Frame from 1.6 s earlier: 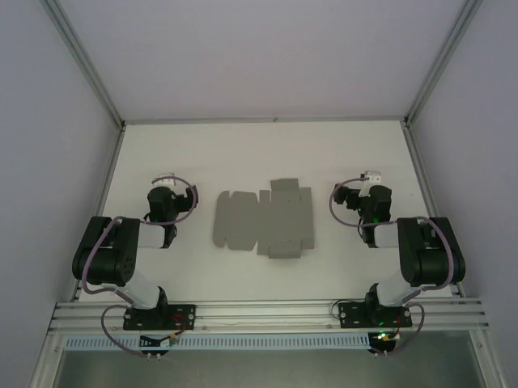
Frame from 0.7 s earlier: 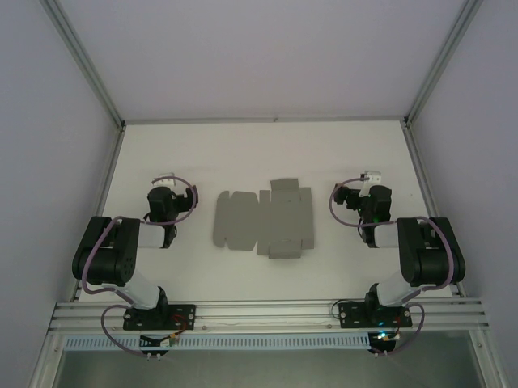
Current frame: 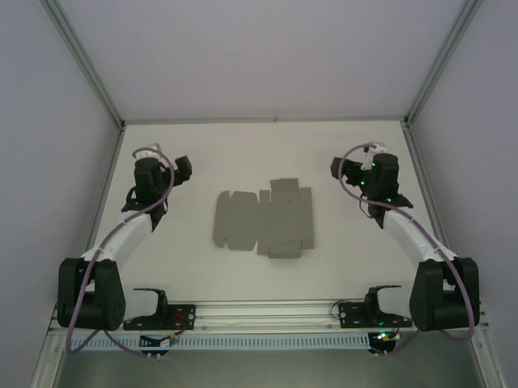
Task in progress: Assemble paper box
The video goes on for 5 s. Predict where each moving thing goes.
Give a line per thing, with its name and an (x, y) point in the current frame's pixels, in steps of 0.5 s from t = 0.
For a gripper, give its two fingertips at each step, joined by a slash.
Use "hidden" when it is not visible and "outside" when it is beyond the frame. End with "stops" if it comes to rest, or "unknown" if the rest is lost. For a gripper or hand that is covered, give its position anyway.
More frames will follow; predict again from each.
grey cardboard box: (265, 218) (265, 215) (265, 212) (265, 200) (263, 180) (261, 170) (265, 172) (266, 188) (261, 210) stops
robot's left gripper: (155, 165)/(183, 158) (194, 200)/(218, 193) (225, 213)/(239, 208) (237, 200)/(237, 200) (222, 168)/(222, 168) (220, 169)/(221, 169) (210, 177)/(222, 175) (186, 202)/(211, 195) (195, 198)/(219, 191) (217, 166)/(241, 159) (240, 169)/(262, 165)
robot's right gripper: (338, 158)/(362, 163) (290, 204)/(300, 207) (289, 207)/(300, 209) (291, 204)/(304, 206) (314, 178)/(331, 182) (312, 177)/(316, 178) (313, 177)/(313, 177) (304, 194)/(304, 193) (292, 183)/(292, 183) (285, 178)/(285, 178) (283, 177)/(283, 177)

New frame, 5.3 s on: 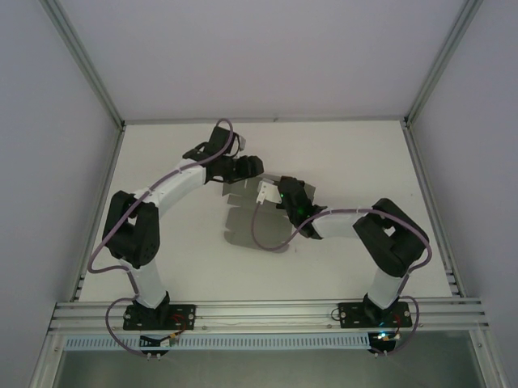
robot's left gripper: (248, 172)/(263, 169) (259, 175)/(262, 173) (246, 177)/(263, 171) (205, 197)/(230, 193) (229, 193)/(239, 193) (231, 196)/(238, 196) (237, 193)/(237, 193) (257, 201)/(257, 202) (256, 200)/(269, 207) (208, 177)/(236, 179) (183, 187)/(208, 179)
robot's right gripper: (283, 177)/(283, 177) (285, 182)/(285, 182) (285, 182)/(285, 182) (293, 185)/(293, 184) (294, 187)/(294, 186) (294, 189)/(294, 189) (296, 188)/(296, 188) (294, 189)/(294, 189) (293, 186)/(293, 186) (286, 171)/(286, 171) (280, 175)/(280, 175)

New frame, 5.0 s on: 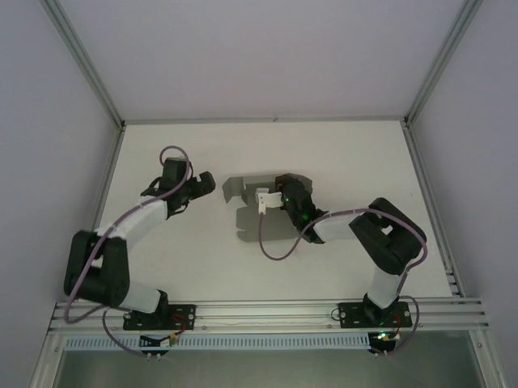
grey cardboard box: (267, 205) (268, 205) (270, 205) (271, 205) (271, 205) (270, 205) (269, 210) (273, 218) (277, 221) (277, 220) (276, 217)
robot's left gripper: (183, 187)/(209, 179) (204, 176)/(221, 173) (233, 188)/(243, 188) (237, 197)/(246, 199) (239, 193)/(251, 196) (250, 190)/(252, 191) (251, 190)/(252, 191) (258, 197)/(258, 198) (263, 199)/(264, 199) (263, 193)/(268, 196) (263, 189)/(264, 190)
robot's right gripper: (280, 175)/(280, 175) (278, 176)/(278, 175) (279, 176)/(279, 176) (281, 176)/(281, 176) (281, 176)/(281, 176) (283, 176)/(283, 176) (277, 189)/(293, 166) (283, 172)/(308, 163) (273, 187)/(293, 179) (272, 189)/(291, 180) (272, 185)/(293, 176)

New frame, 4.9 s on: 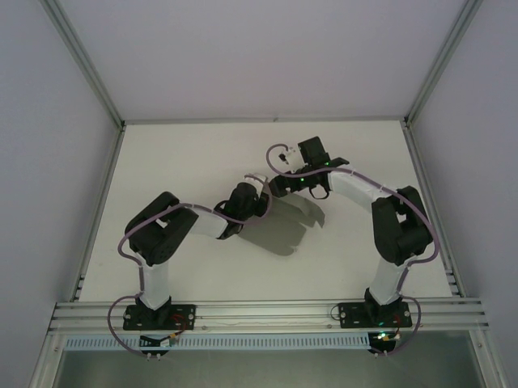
grey cardboard box: (278, 218) (270, 212) (265, 210) (268, 205) (269, 202) (267, 203) (265, 206) (264, 208) stops
robot's left gripper: (264, 190)/(265, 190) (250, 187)/(251, 187) (245, 193)/(247, 193) (246, 191)/(247, 191) (246, 190)/(248, 190) (243, 184)/(244, 184) (246, 186)/(247, 186) (250, 189)/(251, 189) (252, 194)/(253, 195) (261, 193)/(262, 193) (254, 187)/(255, 188)
robot's right gripper: (272, 187)/(291, 178) (296, 172)/(324, 168) (297, 190)/(324, 191) (285, 180)/(310, 186) (301, 183)/(328, 190) (311, 197)/(339, 203) (293, 194)/(318, 194) (307, 202)/(330, 201) (303, 212)/(307, 210) (298, 225)/(299, 223) (304, 210)/(324, 199)

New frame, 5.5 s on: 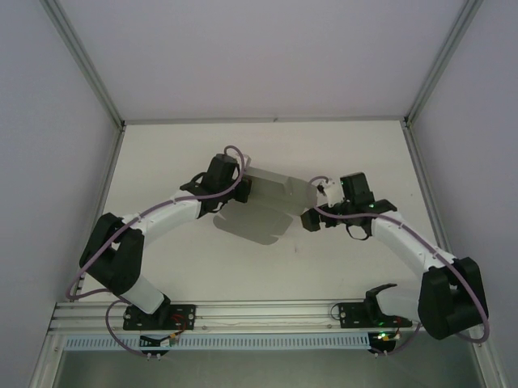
grey cardboard box: (261, 204) (260, 204) (263, 199) (257, 205) (255, 205) (254, 205) (255, 204) (263, 201) (274, 198) stops
robot's left gripper: (248, 181)/(249, 181) (252, 185)/(253, 185) (246, 183)/(247, 184) (238, 188)/(239, 188) (236, 187)/(238, 187) (238, 186)/(239, 186) (241, 189)/(242, 189) (241, 189)/(242, 189) (249, 185)/(250, 185) (251, 186)/(252, 186) (249, 182)/(250, 182)
robot's right gripper: (304, 216)/(326, 208) (288, 203)/(310, 194) (288, 188)/(314, 186) (309, 189)/(338, 187) (312, 191)/(335, 193) (289, 201)/(303, 198) (274, 197)/(285, 193) (283, 186)/(284, 186) (293, 178)/(294, 178) (294, 176)/(298, 176) (296, 175)/(298, 175)

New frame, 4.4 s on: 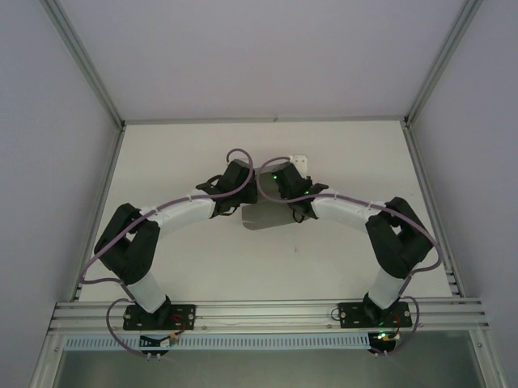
grey cardboard box: (275, 196) (276, 196) (269, 199) (258, 205) (250, 220) (254, 230) (259, 231) (259, 231) (259, 231) (257, 228) (258, 210)
robot's left gripper: (250, 186)/(251, 186) (249, 184)/(250, 184) (250, 182)/(251, 181) (247, 181)/(249, 182) (247, 196)/(247, 198) (252, 212)/(253, 213) (256, 198)/(256, 218) (262, 182)/(267, 211) (263, 190)/(266, 213) (255, 204)/(256, 212) (252, 199)/(252, 200)
robot's right gripper: (293, 177)/(298, 177) (295, 176)/(297, 176) (295, 176)/(298, 176) (277, 178)/(304, 175) (322, 188)/(352, 194) (336, 200)/(365, 209) (335, 206)/(364, 214) (327, 203)/(355, 207) (318, 204)/(345, 205) stops

